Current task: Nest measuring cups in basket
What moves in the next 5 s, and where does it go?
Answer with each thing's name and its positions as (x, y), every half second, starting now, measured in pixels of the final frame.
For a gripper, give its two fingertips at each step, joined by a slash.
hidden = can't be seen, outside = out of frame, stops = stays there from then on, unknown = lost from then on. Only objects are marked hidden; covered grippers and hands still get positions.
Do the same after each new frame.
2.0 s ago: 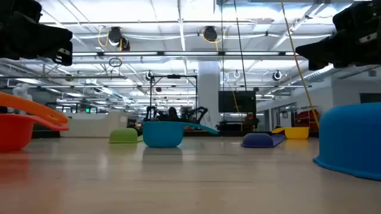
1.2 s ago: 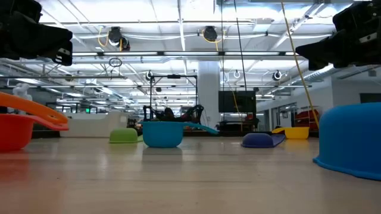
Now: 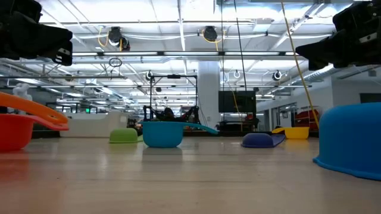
robot's left gripper: (69, 34)/(66, 33) (69, 34)/(66, 33) (69, 34)/(66, 33) (69, 35)/(66, 33) (69, 34)/(66, 32) (70, 33)/(67, 31) (70, 8)/(67, 6) (86, 4)/(84, 2) (103, 3)/outside (104, 9)/outside (88, 2)/outside
robot's right gripper: (298, 56)/(298, 56) (298, 56)/(298, 56) (298, 56)/(298, 56) (298, 56)/(298, 56) (298, 56)/(298, 56) (298, 56)/(298, 56) (298, 56)/(298, 56) (298, 56)/(298, 56) (299, 55)/(299, 55) (297, 44)/(297, 44) (304, 43)/(304, 43)

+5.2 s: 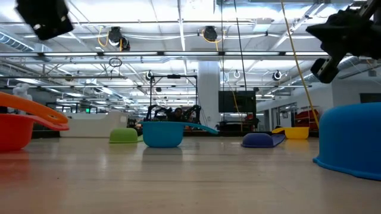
orange measuring cup: (18, 107) (18, 107) (18, 107) (19, 108) (17, 107) (13, 108) (5, 115) stops
red measuring cup: (11, 131) (11, 131) (11, 131) (12, 131) (16, 132) (22, 133) (37, 133) (42, 132) stops
robot's left gripper: (59, 35)/(43, 8) (37, 51)/(30, 19) (20, 89)/(16, 51) (10, 130)/(11, 98) (26, 136)/(30, 101) (37, 140)/(32, 88) (27, 143)/(8, 89) (25, 105)/outside (23, 25)/outside outside outside
robot's right gripper: (309, 34)/(309, 34) (317, 43)/(317, 43) (309, 31)/(309, 31) (300, 25)/(300, 25) (307, 23)/(307, 23) (307, 24)/(307, 24) (307, 24)/(307, 24) (307, 25)/(307, 25) (307, 25)/(307, 25) (307, 28)/(307, 28) (309, 35)/(309, 35)

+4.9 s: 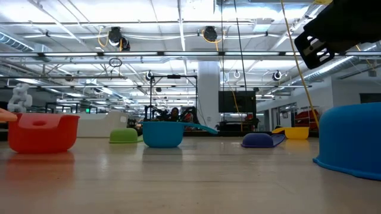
orange measuring cup: (5, 115) hidden (15, 78) (80, 53) (145, 27) (170, 53) (184, 93) (191, 119) (189, 125) (151, 95) (122, 91)
robot's left gripper: outside outside outside outside (136, 31)/(135, 31) (169, 68)/(169, 69) (178, 110)/(178, 110) (176, 129)/(175, 129) (174, 133)/(173, 134) (141, 98)/(141, 98) (113, 97)/(113, 98)
robot's right gripper: (308, 32)/(308, 32) (308, 35)/(308, 35) (304, 36)/(304, 36) (298, 38)/(298, 38) (280, 45)/(280, 45) (273, 71)/(273, 71) (270, 81)/(270, 81) (270, 86)/(270, 86) (265, 87)/(265, 87) (266, 89)/(266, 89) (265, 91)/(265, 91)

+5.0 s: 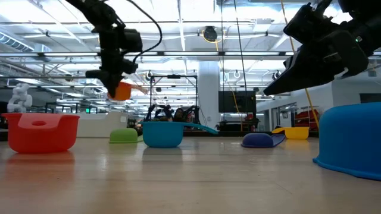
orange measuring cup: (122, 91) (117, 96) (115, 113) (129, 114) (123, 105) (114, 112) (114, 121) (114, 125) stops
white basket: (93, 124) (93, 124) (96, 122) (108, 124) (114, 125) stops
robot's left gripper: (113, 97)/(113, 98) (105, 103)/(105, 103) (103, 118)/(103, 118) (124, 121)/(123, 121) (116, 101)/(116, 101) (107, 115)/(107, 115) (104, 128)/(104, 128) (106, 127)/(102, 128) (109, 110)/(104, 112) (112, 87)/(110, 89) (145, 42)/(143, 41)
robot's right gripper: (265, 91)/(265, 91) (266, 91)/(266, 91) (267, 91)/(267, 91) (267, 91)/(267, 91) (267, 91)/(267, 91) (267, 91)/(267, 91) (268, 92)/(268, 92) (268, 92)/(268, 92) (269, 92)/(269, 92) (285, 78)/(283, 80) outside/(361, 81)

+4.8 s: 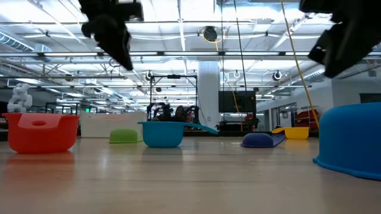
blue measuring cup: (360, 141) (360, 141) (360, 141) (358, 142) (358, 142) (360, 121) (309, 82) (267, 46) (247, 31) (250, 33) (257, 26)
robot's left gripper: (133, 69)/(131, 69) outside outside outside outside (171, 5)/(171, 3) (175, 13)/(175, 11) (177, 7)/(176, 3) outside outside (220, 4)/outside
robot's right gripper: (344, 63)/(331, 74) (364, 94)/(362, 105) outside outside outside (369, 140)/(369, 140) (317, 96)/(317, 96) (288, 37)/(288, 37) (279, 21)/(279, 21) (291, 17)/(291, 17) (302, 0)/(302, 0)

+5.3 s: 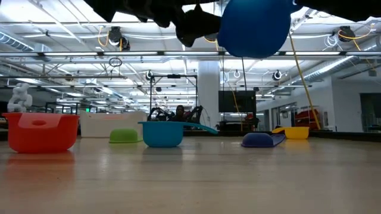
blue measuring cup: (255, 23) (250, 24) (251, 26) (232, 27) (202, 40) (156, 69) (135, 87) (120, 102) (114, 111) (111, 115) (111, 124)
robot's left gripper: (229, 21)/outside (239, 20)/outside (234, 9)/(231, 2) (229, 9)/(229, 9) (181, 25)/(181, 24) (147, 67)/(147, 67) (126, 85)/(126, 85) (117, 100)/(116, 100) (111, 108)/(111, 108) (108, 110)/(107, 110) (110, 109)/(107, 110)
robot's right gripper: outside (295, 1)/(295, 1) (295, 2)/(295, 2) (295, 1)/(291, 1) (291, 15)/(287, 19) (291, 18)/(287, 22) (284, 24)/(283, 27) (282, 27)/(281, 27) (279, 29)/(279, 29) stops

